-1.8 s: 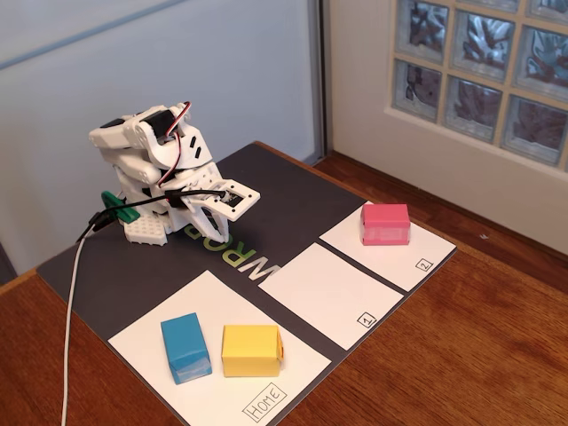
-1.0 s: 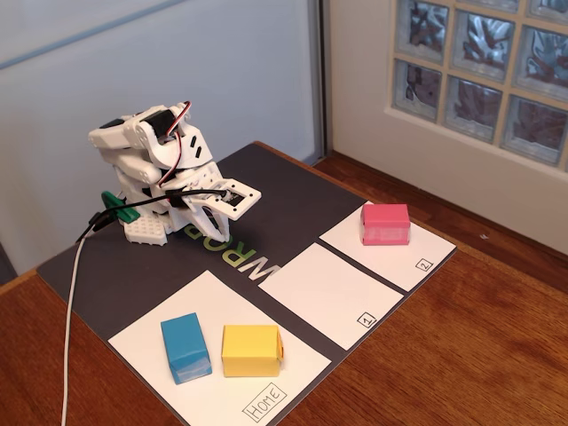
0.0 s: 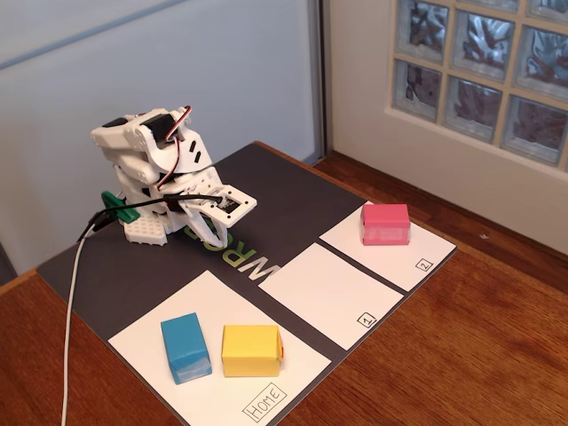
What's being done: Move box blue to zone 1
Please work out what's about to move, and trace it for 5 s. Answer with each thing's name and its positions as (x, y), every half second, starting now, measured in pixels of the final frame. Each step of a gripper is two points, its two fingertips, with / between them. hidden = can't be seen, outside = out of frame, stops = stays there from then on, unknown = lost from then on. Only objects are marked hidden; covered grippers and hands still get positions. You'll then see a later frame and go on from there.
blue box: (186, 348) (186, 348) (186, 348) (186, 348) (186, 348) (186, 348) (186, 348) (187, 348) (193, 346) (200, 338) (194, 283)
gripper: (217, 249)/(217, 249) (228, 232)/(228, 232) (191, 270)/(191, 270) (195, 301)/(194, 301) (200, 317)/(174, 325) (211, 308)/(137, 332) (222, 322)/(149, 347) (225, 337)/(155, 363) (224, 347)/(169, 369) (216, 341)/(186, 353) (197, 302)/(164, 315)

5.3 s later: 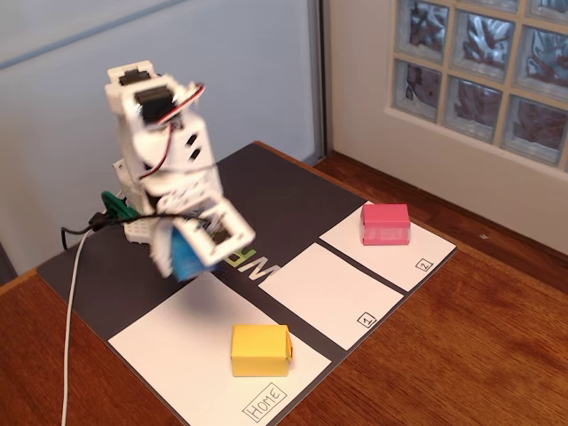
blue box: (191, 249) (258, 206) (290, 227) (320, 260) (328, 267) (322, 272) (319, 276) stops
gripper: (207, 263)/(175, 277) (275, 216)/(250, 233) (311, 236)/(288, 253) (341, 269)/(320, 287) (351, 262)/(332, 279) (338, 274)/(320, 291) (333, 278)/(315, 295) (336, 273)/(301, 306) (335, 221)/(298, 253) (266, 192)/(259, 197) (232, 213)/(232, 213)

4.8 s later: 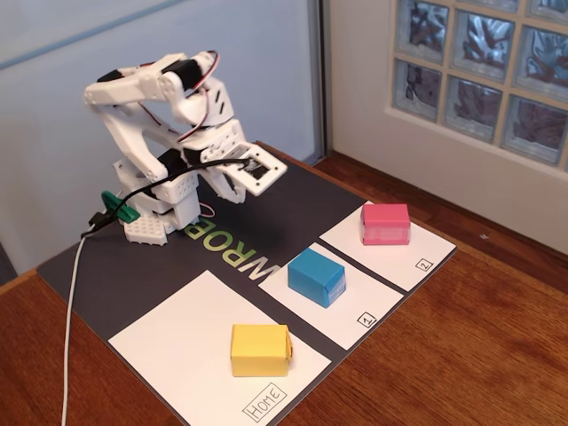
gripper: (242, 202)/(242, 203) (224, 223)/(224, 223) (216, 235)/(216, 235) (217, 244)/(217, 244) stops

